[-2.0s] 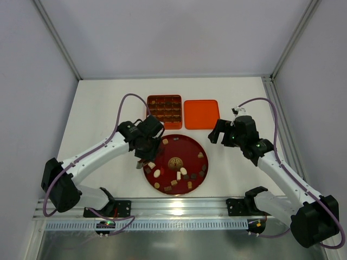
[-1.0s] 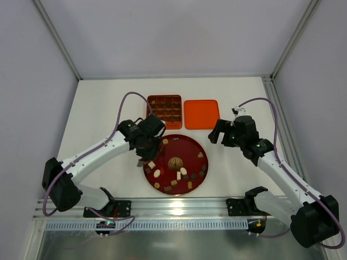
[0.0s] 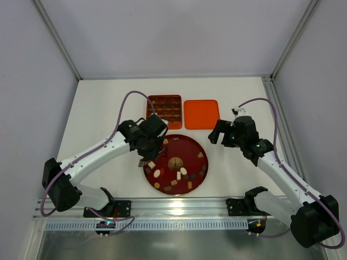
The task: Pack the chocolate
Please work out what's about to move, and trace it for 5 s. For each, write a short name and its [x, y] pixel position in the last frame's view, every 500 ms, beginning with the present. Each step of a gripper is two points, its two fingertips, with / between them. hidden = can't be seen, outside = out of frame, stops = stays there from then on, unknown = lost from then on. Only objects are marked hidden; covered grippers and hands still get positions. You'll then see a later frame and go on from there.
metal tongs: [152, 155] [155, 141] [152, 113] [150, 110] [148, 111] [147, 131] [147, 148] [147, 150] [148, 150] stops
brown chocolate piece: [162, 149] [167, 132] hidden hidden [153, 102] stops
robot's left gripper: [151, 157]/[156, 159] [153, 142]/[158, 144] [149, 116]/[154, 116] [147, 112]/[151, 112] [148, 112]/[152, 113] [146, 134]/[152, 135] [144, 153]/[150, 155] [144, 153]/[151, 155] [145, 153]/[152, 155] stops

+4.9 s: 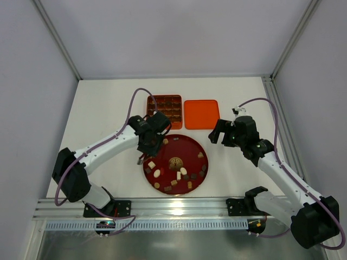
metal tongs: [149, 152] [150, 153] [151, 151] [153, 147] [156, 116] [157, 109] [158, 109] [156, 109] [126, 96] [122, 104] [119, 111]
tan square chocolate: hidden hidden hidden [164, 140] hidden hidden hidden hidden [162, 104] stops
robot's left gripper: [148, 153]/[154, 156] [150, 155]/[154, 157] [152, 155]/[156, 157] [153, 150]/[157, 151] [154, 117]/[158, 118] [153, 112]/[158, 113] [154, 112]/[160, 113] [153, 112]/[160, 113] [123, 98]/[131, 97] [117, 112]/[124, 110] [113, 119]/[126, 116]

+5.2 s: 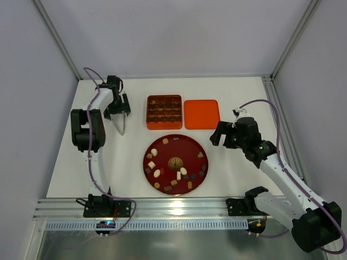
orange lid: [202, 114] [202, 114] [202, 114] [202, 114] [202, 114] [203, 114] [203, 114] [209, 115] [212, 114] [212, 112] [210, 111]
robot's left gripper: [112, 119]/[127, 116] [109, 111]/[125, 106] [127, 103]/[144, 99] [158, 111]/[175, 110] [175, 116]/[191, 116] [181, 116]/[196, 114] [189, 110]/[203, 108] [191, 107]/[204, 105] [191, 110]/[204, 108] [194, 110]/[206, 107] [204, 107]/[206, 107]
robot's right gripper: [211, 138]/[228, 140] [211, 137]/[227, 139] [214, 114]/[229, 118] [216, 111]/[224, 113] [218, 112]/[222, 114] [219, 114]/[221, 114] [221, 115]/[221, 115] [228, 119]/[228, 119] [232, 115]/[232, 115] [231, 113]/[231, 113] [228, 118]/[228, 118]

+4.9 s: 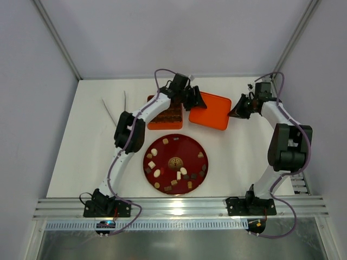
orange lid: [210, 111] [208, 112] [198, 112] [192, 118] [192, 117] [192, 112] hidden [168, 89] [159, 98] [163, 100] [164, 104]
robot's left gripper: [200, 110]/[206, 107] [203, 106]/[203, 106] [187, 107]/[188, 107] [184, 119]/[185, 118] [185, 117]/[185, 116] [172, 110]/[182, 98] [146, 79]/[153, 66] [131, 95]/[141, 85] [134, 104]/[146, 96] [138, 108]/[151, 101] [140, 108]/[152, 101]
robot's right gripper: [228, 115]/[229, 115] [221, 111]/[232, 115] [188, 124]/[201, 115] [186, 132]/[193, 124] [189, 128]/[190, 127] [189, 120]/[190, 119] [187, 103]/[188, 103] [171, 88]/[171, 89] [166, 95]/[166, 95] [171, 97]/[171, 97] [170, 102]/[171, 102]

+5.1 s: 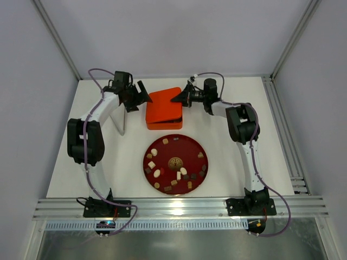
orange lid: [164, 105] [165, 107] [168, 108] [171, 107] [172, 107] [174, 108] [175, 108] [177, 108] [180, 110] stops
robot's left gripper: [140, 109]/[152, 101] [140, 110]/[152, 103] [141, 111]/[153, 104] [141, 112]/[153, 105] [143, 113]/[155, 106] [143, 114]/[155, 107] [143, 115]/[155, 108] [143, 118]/[155, 112] [143, 118]/[155, 112] [144, 118]/[156, 111] [147, 113]/[158, 105]
robot's right gripper: [170, 102]/[171, 102] [171, 104]/[171, 106] [173, 103]/[174, 107] [175, 103]/[178, 107] [176, 103]/[180, 107] [177, 103]/[181, 108] [180, 103]/[183, 108] [181, 103]/[185, 109] [184, 106]/[188, 112] stops

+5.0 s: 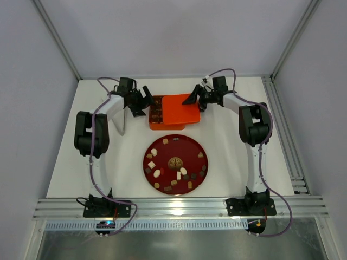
orange lid: [181, 109] [179, 110] [179, 109] [177, 109] [177, 108] [175, 108] [173, 108] [172, 108] stops
robot's left gripper: [147, 114]/[158, 105] [150, 112]/[160, 103] [151, 112]/[161, 103] [152, 114]/[161, 105] [153, 115]/[162, 105] [154, 115]/[163, 105] stops
robot's right gripper: [182, 104]/[188, 109] [180, 105]/[187, 111] [180, 102]/[186, 108] [178, 102]/[185, 108] [178, 100]/[186, 107] [177, 99]/[186, 106] [174, 98]/[186, 104] [172, 99]/[185, 104] [171, 100]/[184, 104] stops

